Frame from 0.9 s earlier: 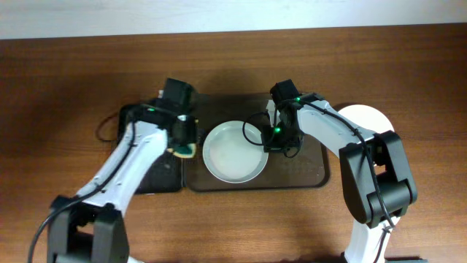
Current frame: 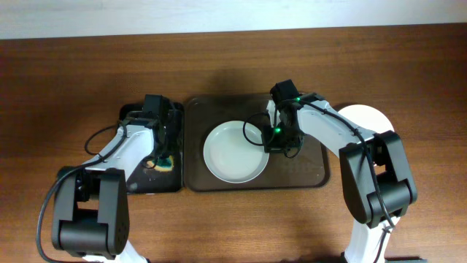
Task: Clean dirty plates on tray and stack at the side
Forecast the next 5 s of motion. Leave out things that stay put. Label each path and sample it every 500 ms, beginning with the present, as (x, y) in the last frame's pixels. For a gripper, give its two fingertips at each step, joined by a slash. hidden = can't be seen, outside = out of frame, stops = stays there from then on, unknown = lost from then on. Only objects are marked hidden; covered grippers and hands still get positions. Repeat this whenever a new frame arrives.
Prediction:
white plate: (236, 152) (236, 152) (236, 152) (236, 152) (236, 152) (236, 152) (236, 152) (240, 153) (263, 141) (298, 127) (323, 130)
green and yellow sponge: (163, 156) (164, 155) (164, 154) (164, 153) (167, 152) (167, 151) (168, 149) stops
robot's left gripper: (162, 152)/(162, 152) (146, 161)/(172, 158) (152, 163)/(169, 160) (145, 161)/(177, 155) (147, 160)/(180, 154) (149, 139)/(180, 133) (161, 137)/(169, 136) (142, 159)/(177, 153) stops
robot's right gripper: (267, 151)/(269, 151) (267, 152)/(269, 152) (267, 152)/(269, 152) (267, 152)/(270, 151) (267, 152)/(270, 152) (267, 152)/(271, 152) (267, 153)/(271, 153) (269, 154)/(269, 154) (304, 134)/(304, 134) (322, 118)/(322, 118) (318, 104)/(319, 104)

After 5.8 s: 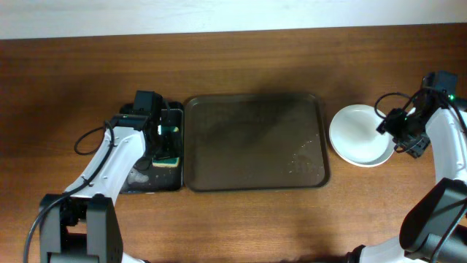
robot's left gripper: (143, 158)/(177, 152) (142, 175)/(178, 168) (119, 189)/(160, 183) (117, 191)/(159, 185) (117, 191)/(159, 185) (117, 191)/(159, 185) (117, 191)/(159, 185) (116, 162)/(155, 159) (126, 167)/(165, 167) stops
robot's right gripper: (383, 132)/(405, 147) (307, 150)/(341, 153) (334, 169)/(376, 168) (337, 172)/(380, 170) (335, 163)/(378, 158) (324, 161)/(363, 157) stops

